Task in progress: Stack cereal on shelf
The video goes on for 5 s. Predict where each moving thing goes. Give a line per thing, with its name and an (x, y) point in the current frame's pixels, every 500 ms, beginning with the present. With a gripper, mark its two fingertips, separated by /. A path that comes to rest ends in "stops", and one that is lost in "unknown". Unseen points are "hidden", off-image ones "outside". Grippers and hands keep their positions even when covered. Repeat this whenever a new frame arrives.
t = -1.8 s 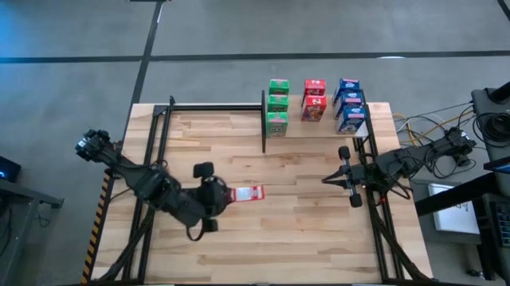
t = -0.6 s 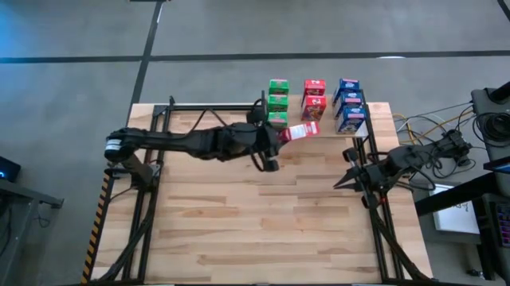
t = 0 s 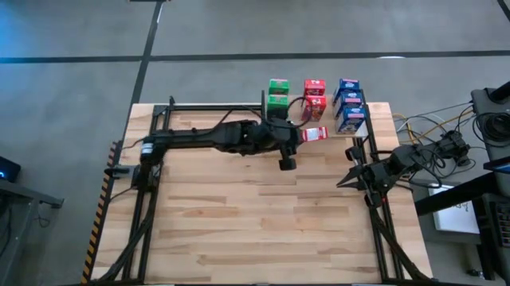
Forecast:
red cereal box: (312, 134) (315, 133) (309, 126) (304, 125) (306, 125) stops
robot's left gripper: (300, 131)/(302, 139) (305, 130)/(307, 138) (303, 124)/(306, 131) (303, 122)/(306, 132) (308, 118)/(312, 127) (311, 117)/(314, 126) (312, 112)/(316, 124) (301, 112)/(305, 126) (282, 128)/(283, 144) (259, 131)/(262, 146) (234, 130)/(238, 145)
robot's right gripper: (332, 190)/(332, 190) (332, 190)/(332, 190) (332, 190)/(332, 190) (332, 190)/(332, 190) (332, 190)/(332, 190) (332, 190)/(332, 190) (332, 190)/(332, 190) (328, 184)/(328, 184) (320, 173)/(320, 173) (320, 153)/(320, 153) (317, 129)/(317, 129)

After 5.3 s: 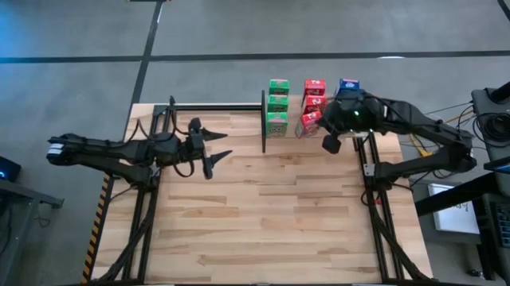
robot's right gripper: (315, 122)/(315, 122) (311, 122)/(312, 119) (308, 123)/(308, 110) (312, 124)/(312, 111) (312, 125)/(312, 115) (315, 125)/(315, 115) (313, 126)/(313, 117) (314, 126)/(314, 117) (315, 126)/(315, 117) (314, 126)/(315, 116) (315, 123)/(316, 111)

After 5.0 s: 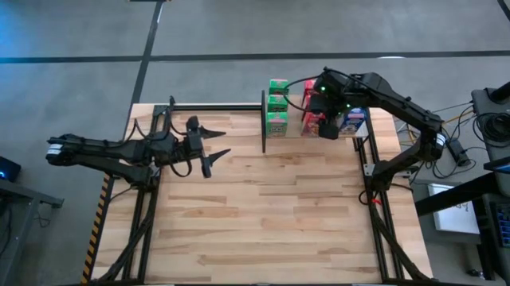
robot's left gripper: (226, 133)/(230, 148) (211, 131)/(215, 145) (196, 130)/(200, 144) (195, 136)/(199, 149) (193, 139)/(196, 152) (191, 141)/(194, 153) (197, 147)/(200, 159) stops
robot's right gripper: (315, 123)/(316, 111) (314, 125)/(314, 114) (320, 137)/(320, 128) (322, 151)/(322, 142) (332, 159)/(331, 151) (333, 163)/(333, 156) (328, 165)/(327, 160) stops

